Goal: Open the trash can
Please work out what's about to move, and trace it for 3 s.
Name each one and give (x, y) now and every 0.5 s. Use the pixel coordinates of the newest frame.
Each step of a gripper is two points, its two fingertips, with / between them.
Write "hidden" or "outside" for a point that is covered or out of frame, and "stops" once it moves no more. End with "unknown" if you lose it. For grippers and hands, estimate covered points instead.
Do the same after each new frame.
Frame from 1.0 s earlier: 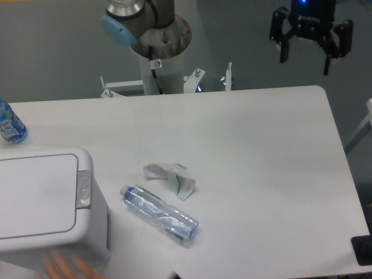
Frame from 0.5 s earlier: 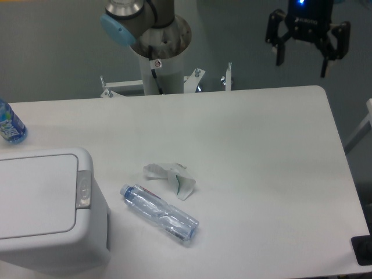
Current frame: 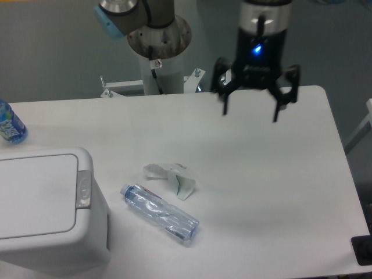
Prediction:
gripper: (276, 119)/(229, 113) (196, 162)/(150, 158) (145, 189)/(98, 180) (128, 197)/(82, 187) (130, 200)/(84, 190) (130, 202)/(84, 192) (141, 206)/(96, 198)

